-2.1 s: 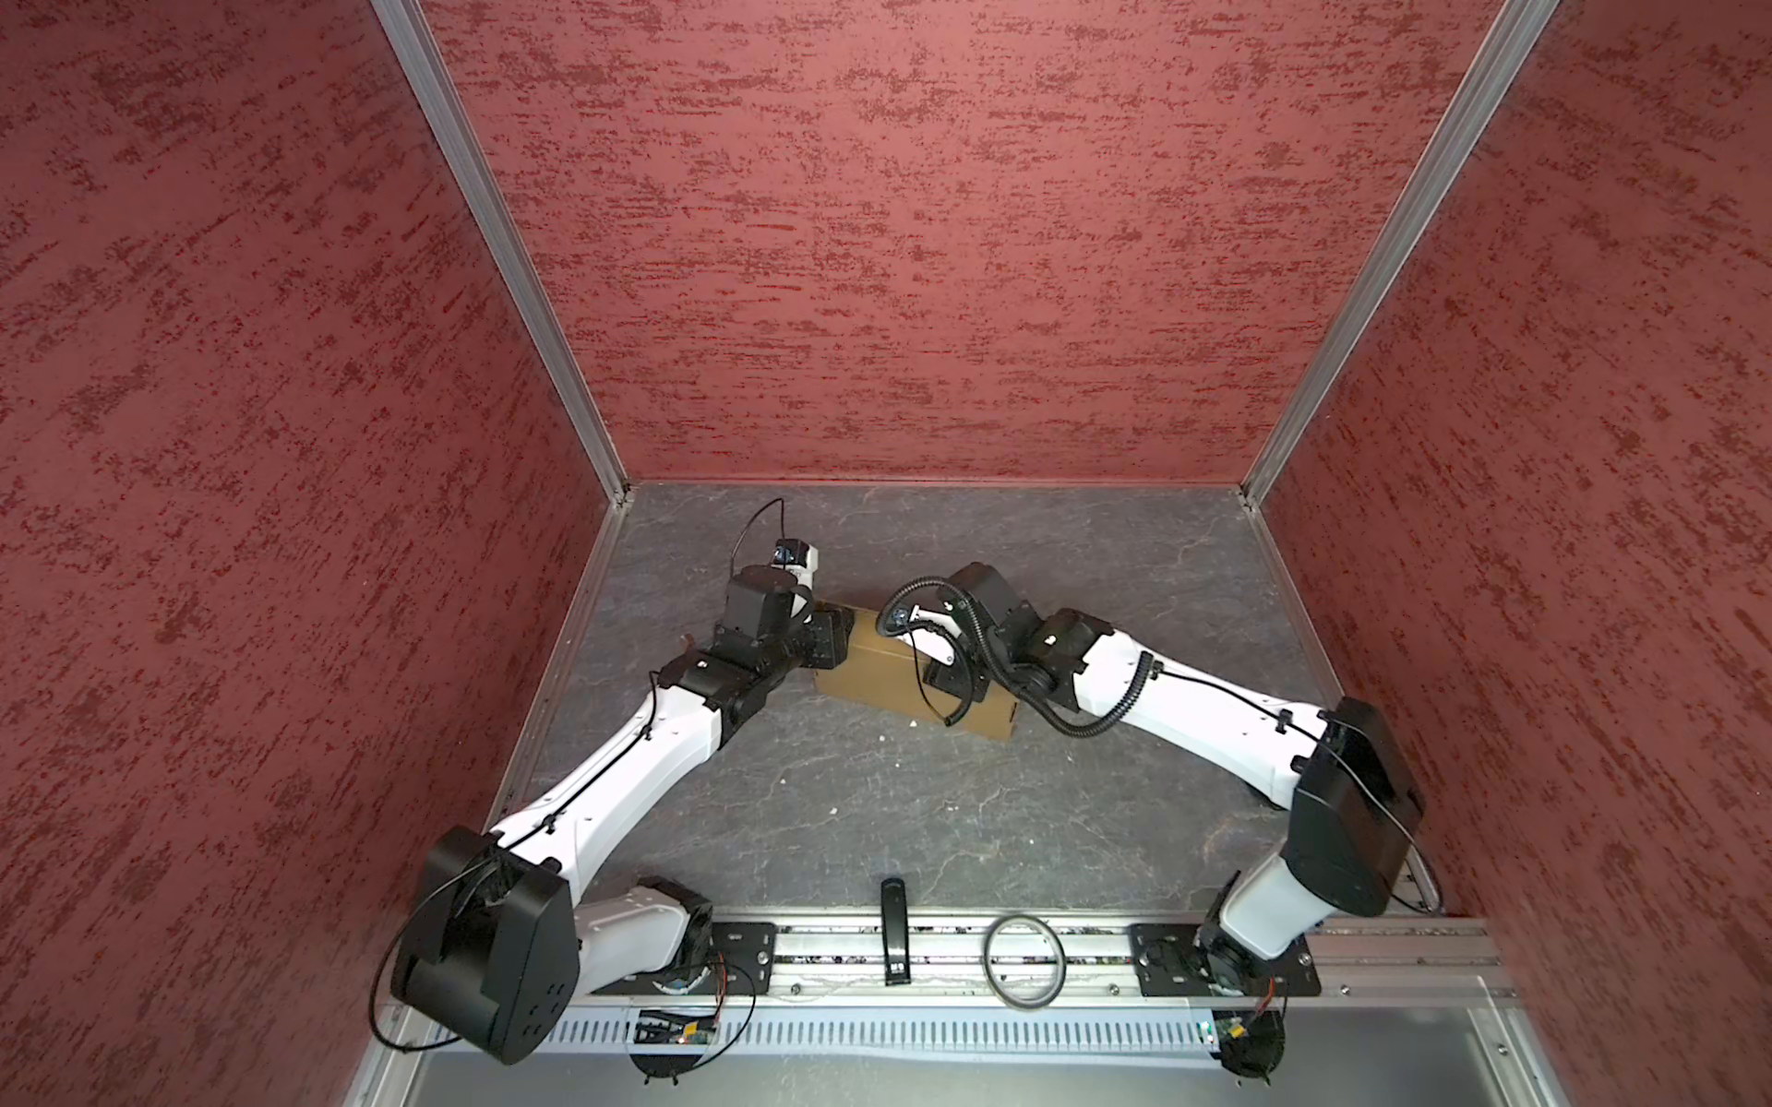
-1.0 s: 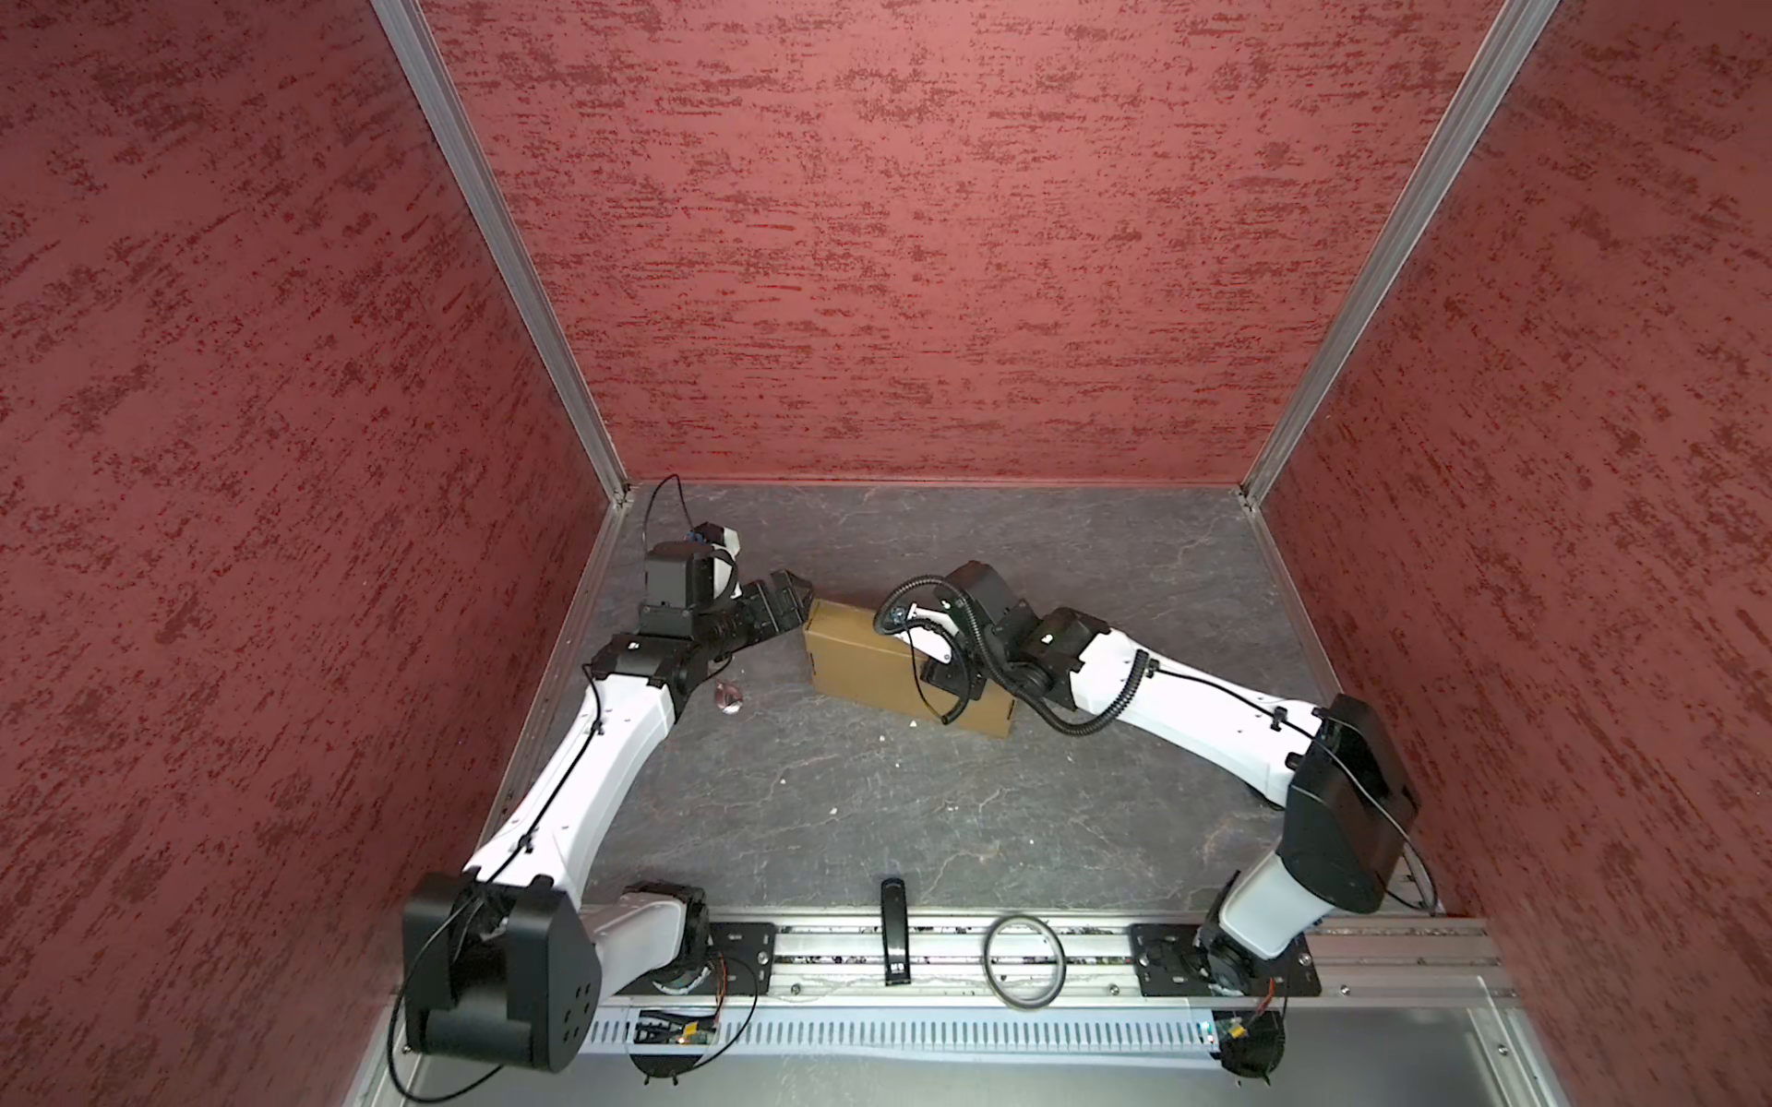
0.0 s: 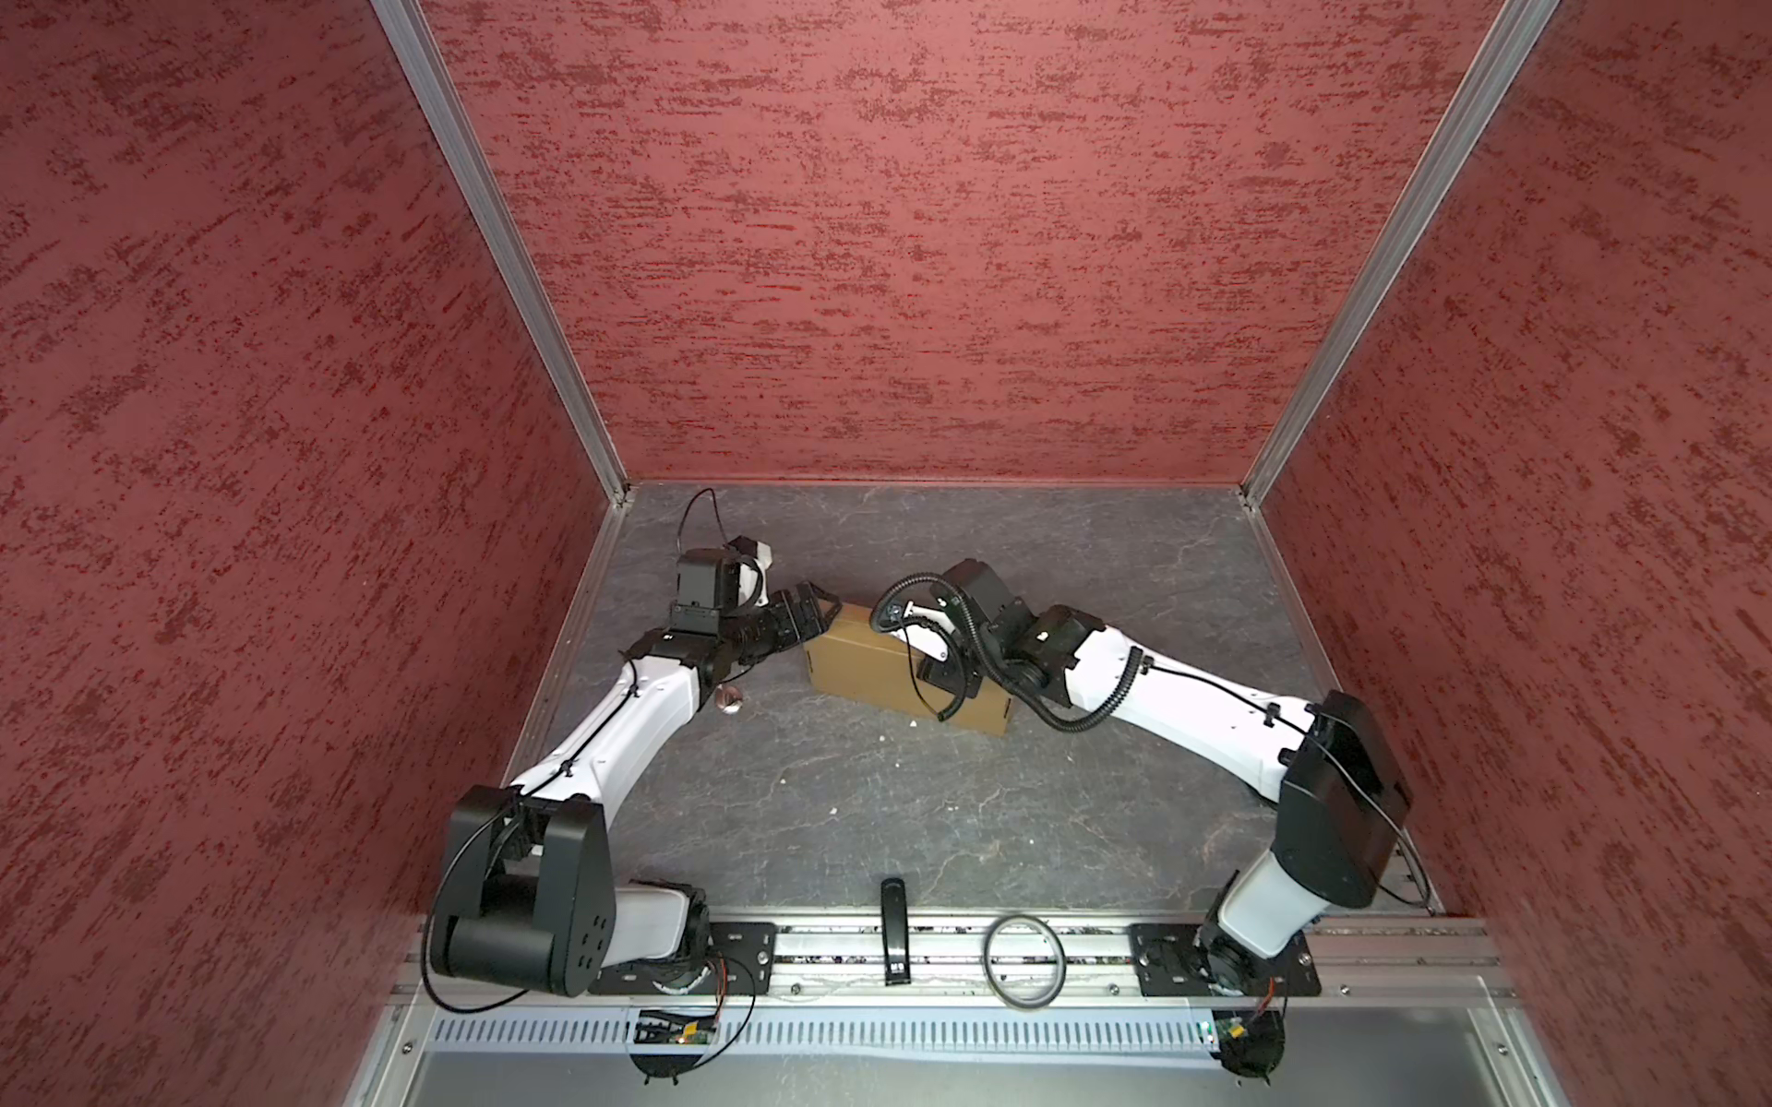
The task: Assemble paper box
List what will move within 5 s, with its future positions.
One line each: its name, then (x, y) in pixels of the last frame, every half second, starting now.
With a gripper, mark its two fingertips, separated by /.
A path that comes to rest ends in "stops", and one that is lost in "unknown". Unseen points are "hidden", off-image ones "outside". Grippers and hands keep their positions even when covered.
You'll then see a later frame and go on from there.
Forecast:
robot's right gripper: (921, 667)/(936, 628) (920, 683)/(939, 632) (919, 679)/(943, 621) (928, 614)/(981, 567) (1008, 601)/(1050, 602) (991, 652)/(1025, 660) (991, 659)/(1018, 666) (988, 656)/(1025, 663) (998, 658)/(1035, 665) (997, 679)/(1029, 686) (999, 671)/(1027, 679)

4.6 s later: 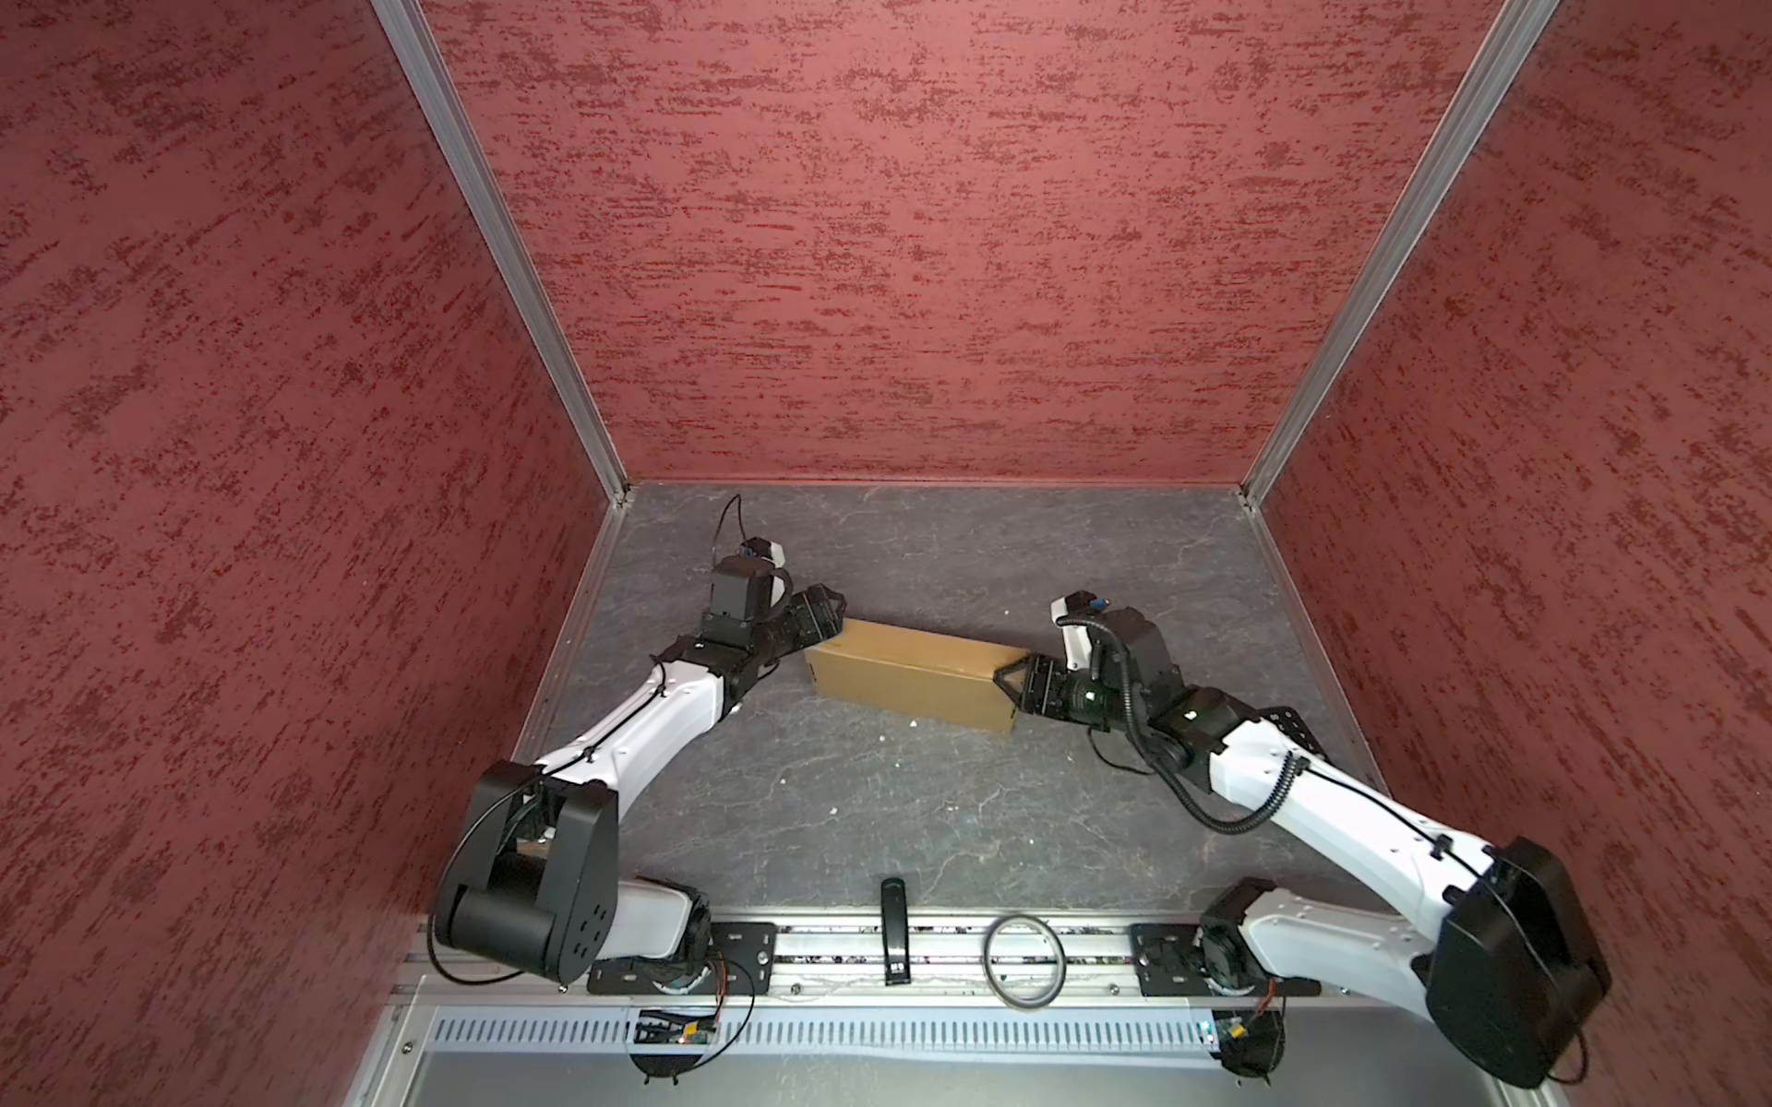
brown cardboard box: (914, 675) (916, 673) (914, 670) (914, 670) (912, 670) (911, 670) (911, 669) (914, 669) (920, 686) (922, 717) (922, 742)
robot's left gripper: (802, 620)/(844, 604) (795, 629)/(842, 613) (780, 624)/(831, 605) (789, 652)/(829, 636) (800, 659)/(832, 647) (801, 658)/(832, 646) (801, 657)/(832, 646) (805, 657)/(835, 647) (808, 690)/(839, 681) (801, 764)/(833, 752) (793, 755)/(831, 739)
robot's right gripper: (997, 676)/(1028, 684) (999, 671)/(1026, 678) (998, 667)/(1024, 674) (998, 666)/(1024, 674) (997, 664)/(1029, 672) (996, 642)/(1023, 648) (1007, 649)/(1039, 655) (1000, 650)/(1028, 654) (1011, 675)/(1036, 679) (1026, 674)/(1056, 678) (1024, 671)/(1051, 673)

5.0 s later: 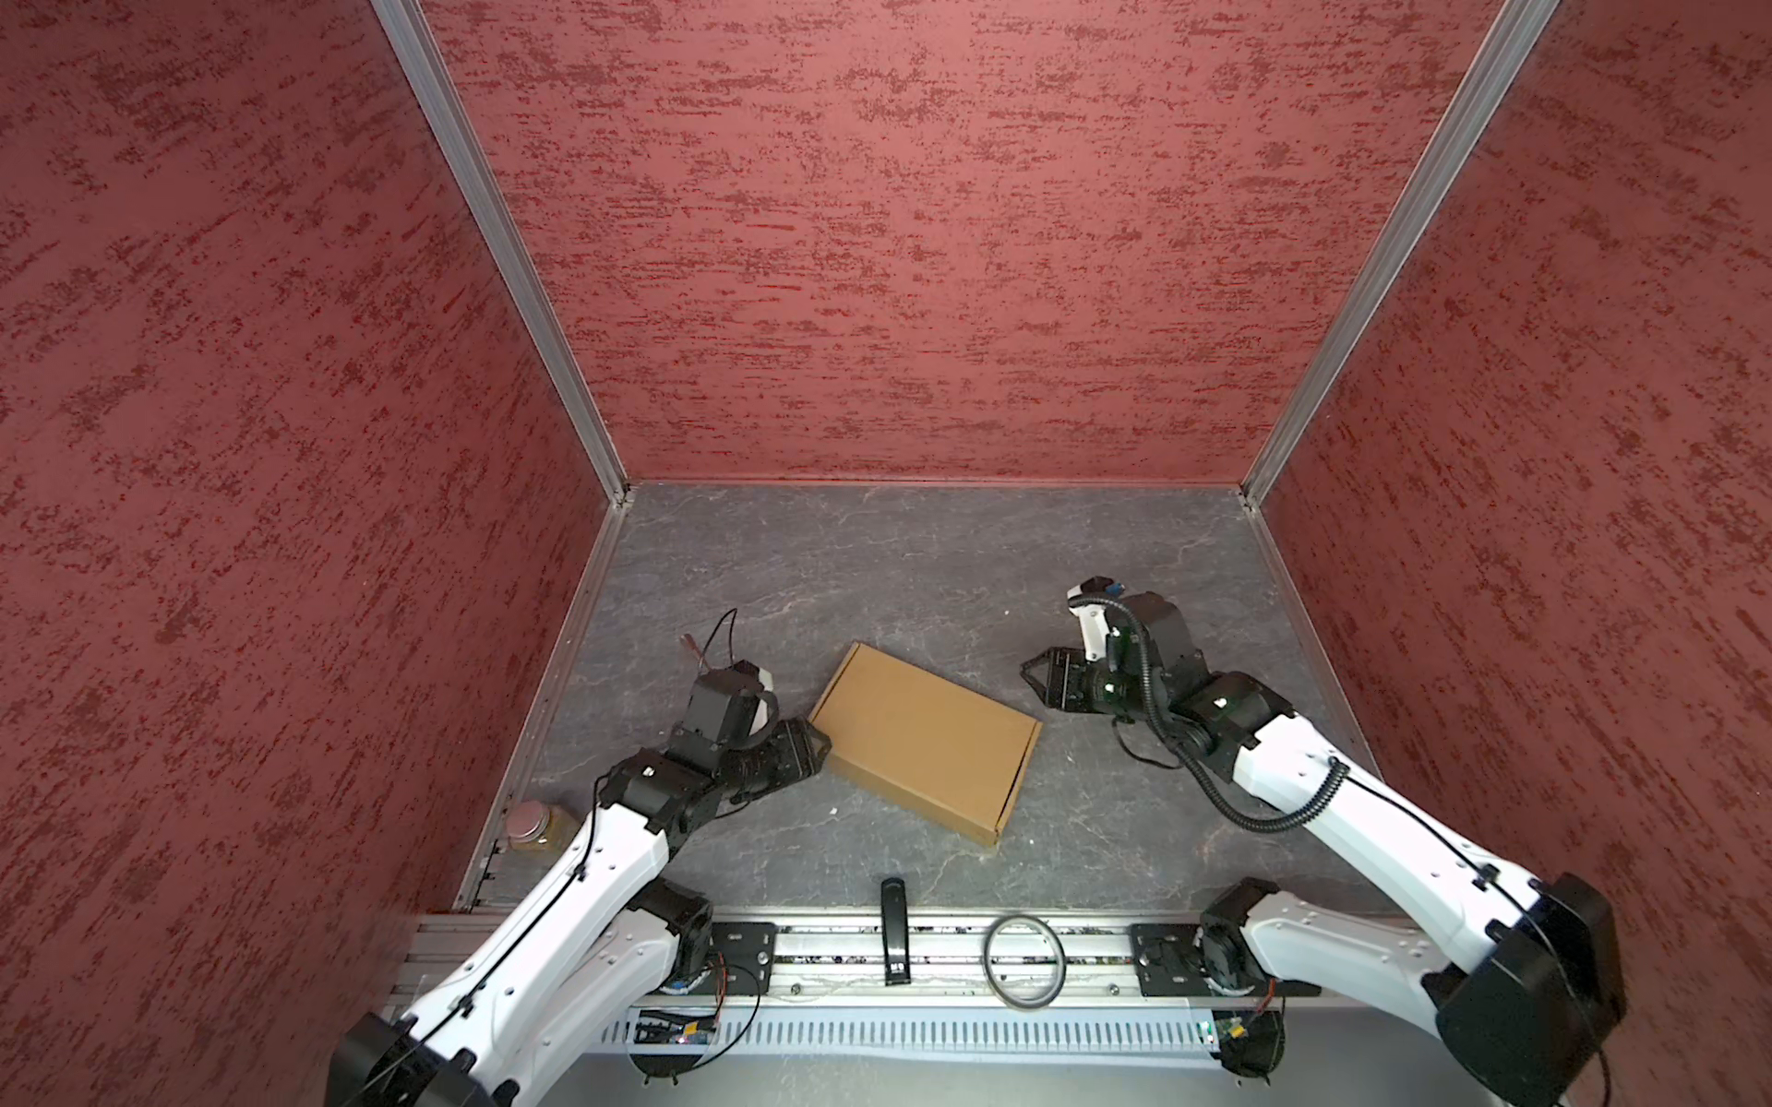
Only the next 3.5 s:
robot's left gripper: (792, 760)/(830, 744) (798, 686)/(834, 671) (787, 682)/(822, 665) (766, 679)/(812, 655) (653, 661)/(714, 626) (657, 654)/(718, 631) (686, 625)/(748, 620) (706, 613)/(769, 613)
robot's right gripper: (1023, 670)/(1051, 673) (1031, 747)/(1062, 755) (997, 731)/(1027, 742) (969, 673)/(1004, 683) (1120, 611)/(1187, 624) (1146, 639)/(1215, 649) (1168, 627)/(1237, 641) (1165, 609)/(1231, 622)

